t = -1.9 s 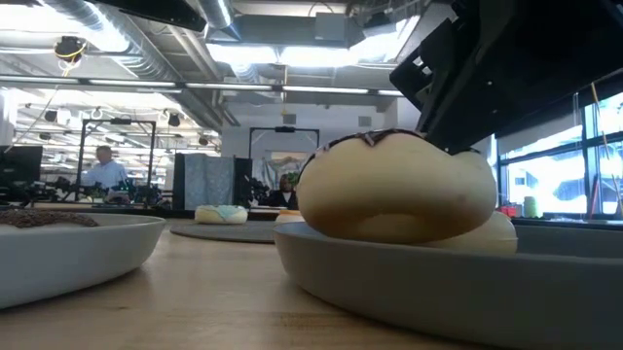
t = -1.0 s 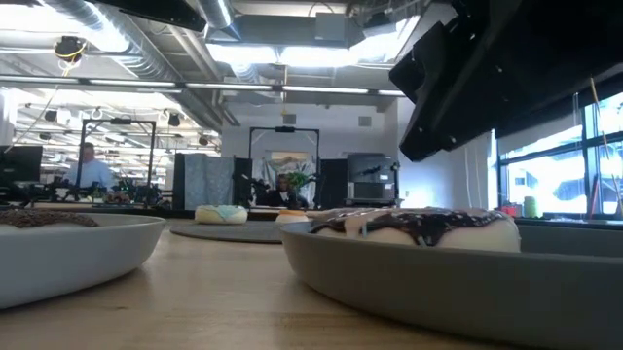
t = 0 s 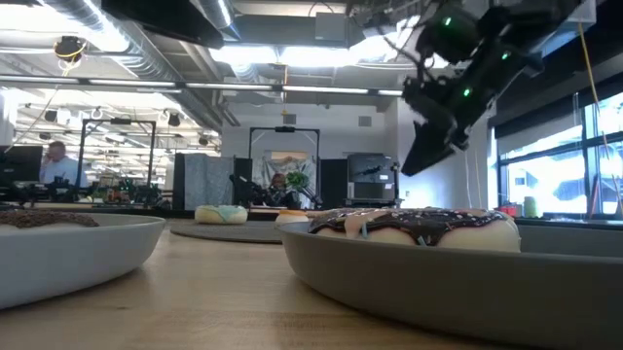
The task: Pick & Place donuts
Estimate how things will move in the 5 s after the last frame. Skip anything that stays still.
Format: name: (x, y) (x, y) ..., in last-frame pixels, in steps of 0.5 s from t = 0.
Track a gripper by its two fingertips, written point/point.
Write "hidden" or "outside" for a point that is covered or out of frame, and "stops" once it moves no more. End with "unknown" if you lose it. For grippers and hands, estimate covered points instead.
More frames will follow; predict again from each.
pink-glazed donut: hidden hidden hidden (349, 191) (283, 205) (275, 213) (275, 221) stops
robot's left gripper: (222, 44)/(221, 41) (231, 61)/(228, 57) (230, 62)/(228, 58) (230, 62)/(228, 58) (230, 63)/(228, 59) (232, 63)/(230, 57) (259, 131)/(266, 131) (269, 147)/(276, 146) (278, 151)/(284, 150) (279, 151)/(284, 152) (278, 170)/(280, 171)
robot's right gripper: (402, 173)/(407, 174) (412, 215)/(417, 214) (413, 219)/(414, 219) (350, 150)/(350, 150) (296, 191)/(296, 191) (289, 196)/(289, 193) (352, 159)/(351, 161) (391, 96)/(388, 109) (384, 87)/(379, 98) (384, 92)/(379, 102) (367, 97)/(365, 106)

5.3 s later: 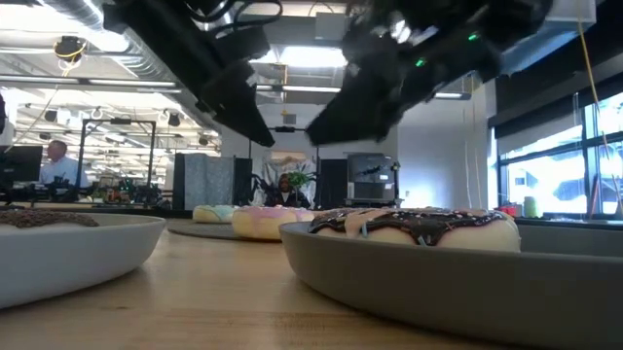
pink-glazed donut: (274, 223) (276, 222) (280, 222) (296, 212) (466, 134) (569, 146) (589, 225) (594, 247) stops
robot's left gripper: (267, 142)/(272, 145) (259, 145)/(262, 148) (256, 148)/(258, 151) (256, 148)/(258, 151) (256, 147)/(258, 151) (268, 138)/(272, 139) (267, 140)/(272, 139) (267, 140)/(272, 139) (272, 136)/(277, 134) (295, 137)/(300, 134) (288, 185)/(292, 188)
robot's right gripper: (309, 132)/(313, 142) (287, 206)/(297, 209) (297, 216)/(304, 218) (301, 196)/(301, 197) (431, 90)/(430, 91) (596, 155)/(592, 156) (605, 194)/(601, 194) (615, 238)/(601, 237) outside/(578, 210) (552, 60)/(515, 78) (467, 45)/(446, 62)

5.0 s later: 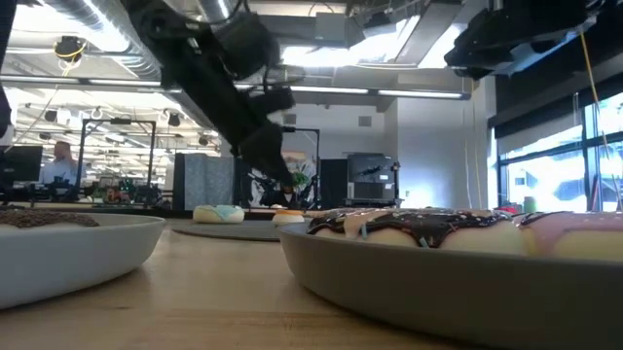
small orange-glazed donut: (288, 219) (287, 219) (286, 219) (277, 180) (160, 107) (5, 86) hidden hidden hidden hidden hidden
robot's left gripper: (288, 182)/(293, 185) (292, 209)/(294, 215) (290, 213)/(292, 217) (287, 189)/(287, 189) (205, 93)/(205, 93) outside outside outside outside outside outside
robot's right gripper: (468, 44)/(447, 61) (452, 67)/(435, 80) (453, 69)/(436, 82) (453, 69)/(436, 82) (454, 70)/(438, 86) (451, 111)/(441, 122) (440, 98)/(431, 111) stops

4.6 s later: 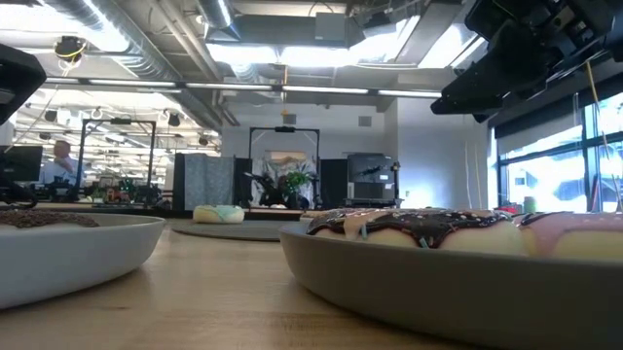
mint-glazed donut: (218, 215) (218, 215) (218, 215) (218, 215) (218, 215) (218, 213) (219, 211) (220, 209) (242, 174) (327, 57) (456, 50)
robot's left gripper: outside outside (211, 117)/(214, 114) (232, 154)/(240, 153) (226, 205)/(234, 207) (226, 198)/(234, 201) (223, 206)/(234, 209) (228, 208)/(229, 208) (249, 169)/(249, 169) (317, 30)/(317, 30) (462, 16)/(462, 16)
robot's right gripper: (442, 96)/(432, 109) (442, 96)/(432, 109) (442, 96)/(432, 108) (443, 100)/(431, 108) (443, 100)/(431, 108) (443, 100)/(431, 108) (443, 100)/(431, 108) (444, 100)/(431, 108) (444, 100)/(431, 108) (434, 106)/(427, 112) (435, 108)/(428, 116)

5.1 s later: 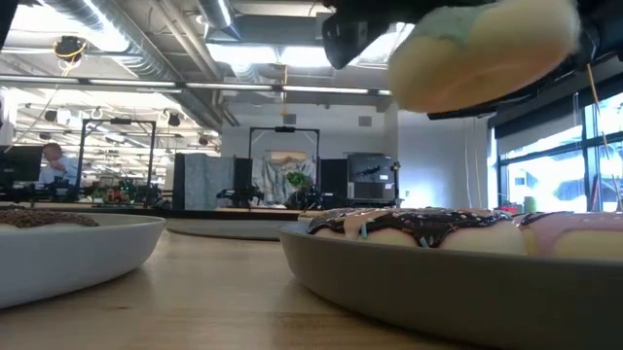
mint-glazed donut: (484, 54) (477, 134) (483, 154) (493, 163) (503, 169) (509, 172) stops
robot's left gripper: (479, 18)/(479, 18) (481, 112)/(481, 112) (489, 137)/(491, 136) (494, 159)/(498, 156) (496, 156)/(503, 150) (470, 142)/(494, 117) (330, 73)/(328, 62) (266, 77)/(265, 63) (239, 92)/(245, 85) (236, 102)/(241, 97) (235, 102)/(241, 97)
robot's right gripper: (435, 108)/(428, 116) (435, 108)/(428, 116) (436, 109)/(428, 116) (437, 113)/(430, 119) (439, 116)/(432, 122) (439, 117)/(432, 123) (439, 115)/(432, 122) (408, 102)/(407, 111) (321, 145)/(326, 148) (303, 204)/(310, 202) (309, 220)/(315, 217)

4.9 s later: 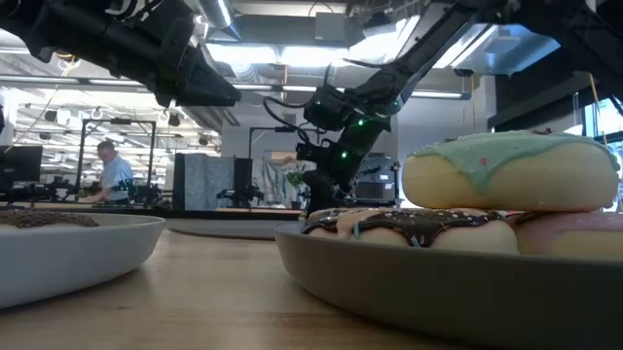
small pale iced donut: (315, 216) (315, 216) (315, 214) (307, 208) (280, 202) (287, 211) (291, 216) (294, 222) (297, 227) stops
robot's left gripper: (235, 102)/(241, 97) (235, 102)/(241, 97) (235, 102)/(241, 98) (236, 102)/(241, 97) (236, 102)/(241, 97) (239, 101)/(242, 95) (239, 101)/(242, 95) (239, 101)/(242, 95) (238, 103)/(242, 96) (268, 121)/(271, 113) (302, 205)/(308, 204)
robot's right gripper: (309, 220)/(315, 217) (313, 218)/(313, 218) (321, 218)/(321, 218) (312, 199)/(312, 199) (289, 188)/(289, 188) (301, 203)/(301, 203) (300, 203)/(300, 203) (299, 204)/(301, 203) (356, 168)/(355, 168) (417, 99)/(415, 109) (423, 103)/(421, 114)

